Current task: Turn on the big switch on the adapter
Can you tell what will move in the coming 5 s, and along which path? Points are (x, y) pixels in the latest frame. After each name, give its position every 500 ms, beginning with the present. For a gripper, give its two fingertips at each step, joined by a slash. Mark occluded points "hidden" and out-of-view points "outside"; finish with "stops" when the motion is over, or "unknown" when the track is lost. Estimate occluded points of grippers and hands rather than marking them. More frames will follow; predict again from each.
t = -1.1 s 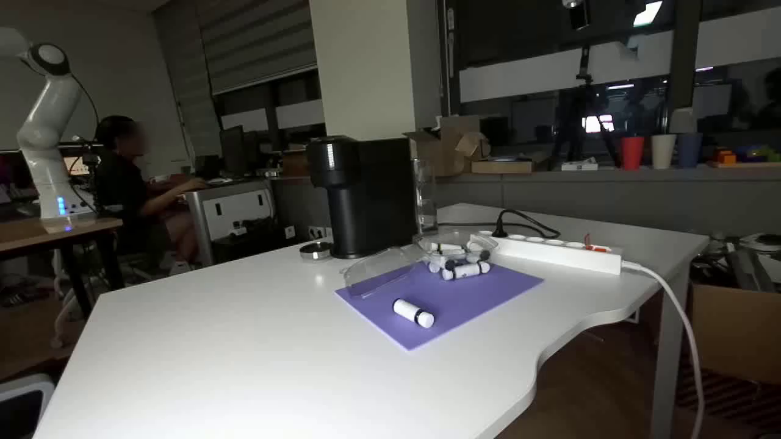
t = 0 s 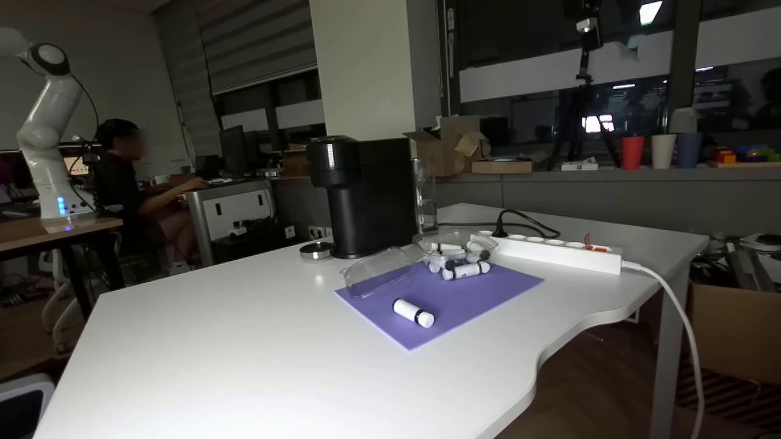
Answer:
black robot gripper: (592, 49)/(625, 34) (592, 84)/(623, 76) (592, 120)/(621, 118) (595, 149)/(617, 151) (603, 165)/(609, 166) (613, 189)/(618, 190) (608, 210)/(613, 211) (603, 231)/(607, 232) (599, 240)/(602, 241) (597, 244)/(600, 245) (596, 246)/(600, 247)

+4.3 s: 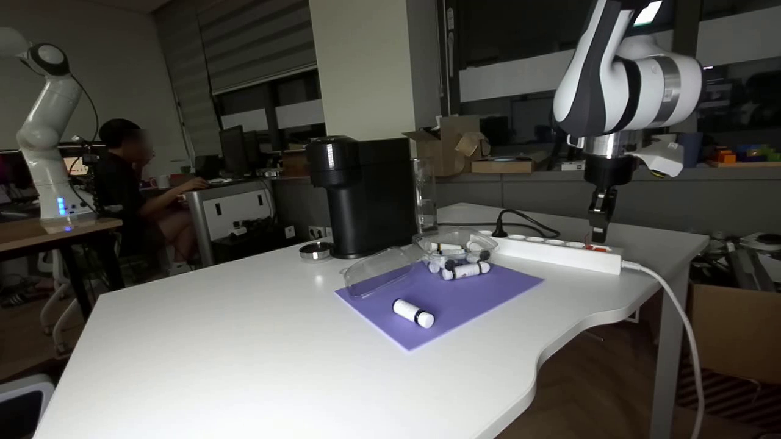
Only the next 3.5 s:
black robot gripper: (597, 243)/(600, 244) (596, 245)/(600, 246) (596, 247)/(600, 248) (595, 248)/(599, 250) (595, 244)/(599, 245) (594, 239)/(598, 241) (603, 184)/(607, 185) (609, 145)/(614, 145)

